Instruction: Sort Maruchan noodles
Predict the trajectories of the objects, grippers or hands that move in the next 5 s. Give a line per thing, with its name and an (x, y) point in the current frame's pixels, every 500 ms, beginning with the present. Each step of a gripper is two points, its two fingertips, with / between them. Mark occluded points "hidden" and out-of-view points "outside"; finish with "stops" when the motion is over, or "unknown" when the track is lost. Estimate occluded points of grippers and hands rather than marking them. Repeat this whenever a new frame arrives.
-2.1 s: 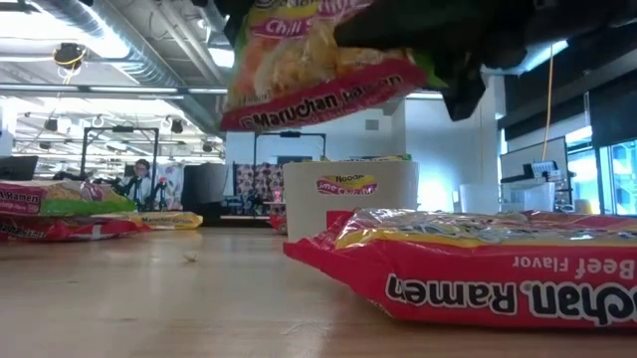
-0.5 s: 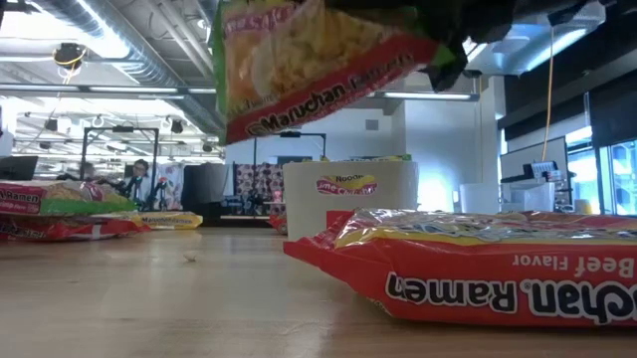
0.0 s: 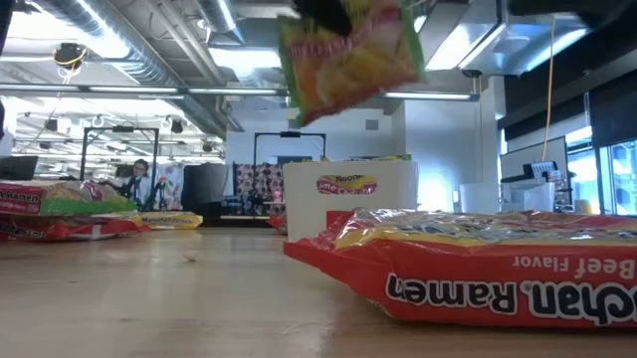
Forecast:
lime chili shrimp ramen packet: (350, 55) (349, 125) (347, 181) (346, 178) (346, 178) (347, 177) (350, 166) (350, 176) (347, 191) stops
robot's left gripper: (352, 43)/(350, 39) (349, 145)/(349, 143) (359, 165)/(359, 163) (352, 129)/(353, 122) (347, 162)/(346, 160) (347, 167)/(346, 167) (350, 129)/(351, 128) (358, 161)/(360, 158) (343, 186)/(348, 183) (326, 134)/(330, 125) (282, 112)/(286, 100)
robot's right gripper: outside/(514, 2) outside/(611, 49) outside/(608, 58) outside/(608, 59) outside/(608, 59) outside/(607, 58) outside/(610, 60) outside/(615, 61) outside/(609, 59) outside/(605, 62) (520, 114)/(514, 129)

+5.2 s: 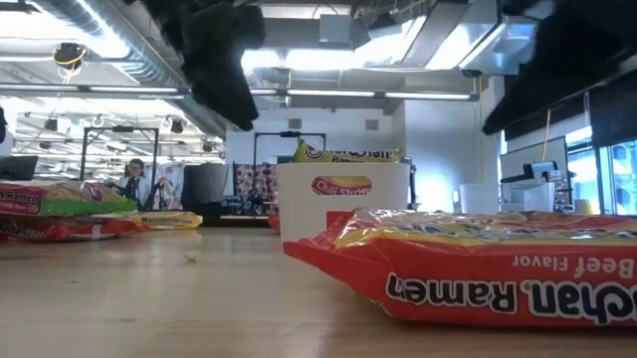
lime chili shrimp ramen packet: (52, 198) (52, 198) (52, 198) (52, 198) (52, 198) (52, 201) (101, 225) (125, 231) (150, 237) (155, 239) (176, 237)
small noodle crumb: (190, 257) (190, 257) (190, 257) (190, 257) (190, 257) (190, 257) (190, 257) (190, 257) (185, 269) stops
robot's left gripper: (253, 130)/(258, 120) (237, 150)/(246, 142) (156, 176)/(168, 171) (50, 173)/(57, 176) (62, 172)/(55, 168) (7, 177)/outside (78, 182)/(62, 168) (114, 226)/(101, 227) (178, 207)/(160, 191) (94, 215)/(62, 208) (94, 269)/(56, 282)
robot's right gripper: (484, 126)/(485, 131) (450, 154)/(449, 145) (456, 210)/(451, 198) (444, 210)/(441, 206) (441, 191)/(440, 203) (435, 144)/(433, 169) (441, 139)/(438, 166) (463, 97)/(447, 144) (415, 42)/(404, 125) (265, 95)/(306, 170) (236, 193)/(285, 250)

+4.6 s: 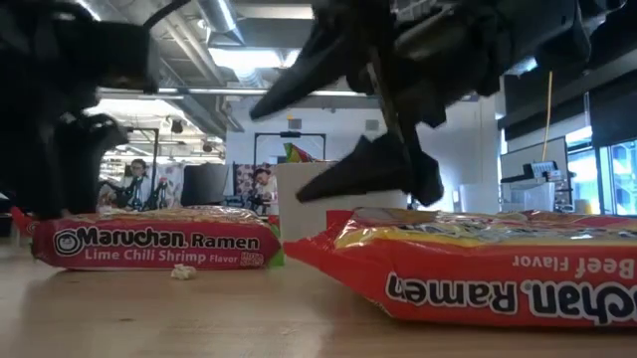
lime chili shrimp ramen packet: (155, 239) (181, 237) (206, 221) (226, 160) (235, 138) (227, 90) (219, 42) (221, 25) (244, 27) (302, 94) (327, 163)
robot's left gripper: (88, 230)/(53, 228) (101, 268)/(64, 280) (159, 249)/(134, 253) (168, 240)/(142, 240) (143, 118)/(107, 75) (187, 59)/outside (211, 49)/outside (216, 43)/outside (237, 30)/(228, 2) (308, 104)/(309, 96) (322, 184)/(322, 182)
robot's right gripper: (250, 118)/(294, 189) (234, 198)/(284, 256) (218, 193)/(269, 248) (193, 141)/(224, 190) (232, 116)/(245, 139) (230, 49)/(242, 77) (208, 23)/(220, 52) outside/(220, 40) outside/(360, 16) (482, 140)/(474, 147) (535, 182)/(527, 191)

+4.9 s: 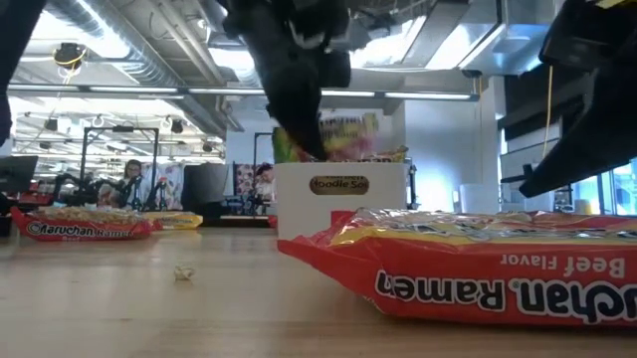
lime chili shrimp ramen packet: (326, 156) (328, 191) hidden hidden hidden hidden hidden hidden hidden hidden hidden
red beef ramen packet: (500, 266) (500, 266) (500, 266) (500, 266) (500, 266) (500, 266) (505, 267) (478, 261) (475, 260) (483, 258) (416, 251)
robot's left gripper: (322, 168)/(322, 165) (323, 207)/(323, 207) (328, 140)/(329, 133) (277, 92)/(273, 72) (242, 101)/(217, 49) (275, 232)/(248, 199) (337, 279)/(337, 251) (321, 279)/(302, 238) (308, 238)/(299, 211) (330, 226)/(330, 203) (310, 189)/(273, 121)
robot's right gripper: (530, 184)/(524, 192) (525, 168)/(519, 182) (527, 162)/(520, 181) (535, 164)/(524, 183) (565, 124)/(549, 176) (590, 156)/(594, 232) (508, 184)/(521, 253) (413, 147)/(424, 194) outside outside (472, 190)/(476, 225)

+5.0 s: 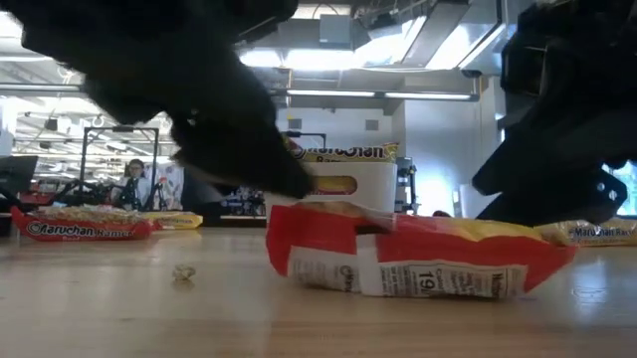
red beef ramen packet: (416, 251) (415, 235) (415, 218) (418, 213) (422, 229) (426, 246) (386, 251) (411, 232) (436, 214) (438, 182) (434, 130)
robot's left gripper: (310, 189)/(273, 121) (310, 192)/(301, 166) (320, 244)/(308, 226) (329, 238)/(318, 220) (336, 231)/(328, 212) (354, 211)/(351, 186) (303, 165)/(294, 128) (260, 272)/(254, 267) (324, 240)/(330, 227) (313, 223)/(316, 207) (152, 111)/(104, 67)
robot's right gripper: (472, 190)/(476, 225) (551, 142)/(547, 217) (502, 186)/(531, 275) (495, 133)/(506, 239) (457, 151)/(479, 239) (383, 170)/(416, 249) (387, 173)/(419, 254) (388, 172)/(419, 254) (378, 159)/(408, 241) (377, 165)/(386, 196) (394, 39)/(395, 74)

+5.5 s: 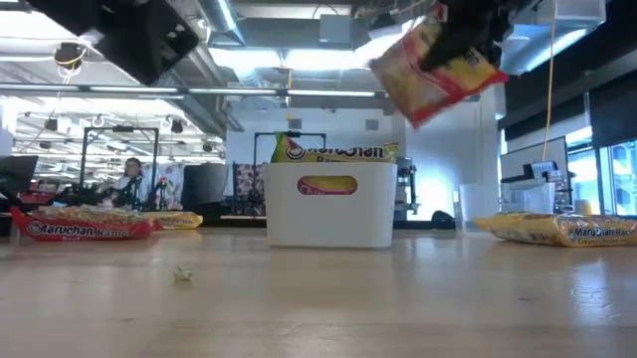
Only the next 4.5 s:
red beef ramen packet: (437, 69) (477, 109) (485, 157) (495, 187) (490, 196) (488, 201) stops
robot's left gripper: (159, 82)/(99, 38) (216, 121)/(185, 98) (190, 152)/(154, 124) (197, 141)/(159, 106) (185, 126)/(133, 81) (185, 120)/(132, 73) (197, 124)/(152, 81) (211, 140)/(187, 103) (95, 163)/(108, 166) (88, 208)/(102, 214)
robot's right gripper: (420, 68)/(423, 76) (467, 113)/(470, 111) (481, 161)/(481, 159) (491, 192)/(491, 190) (484, 199)/(484, 194) (488, 195)/(487, 185) (478, 158)/(480, 151) (462, 102)/(465, 109) (510, 95)/(492, 120) (542, 107)/(522, 142)

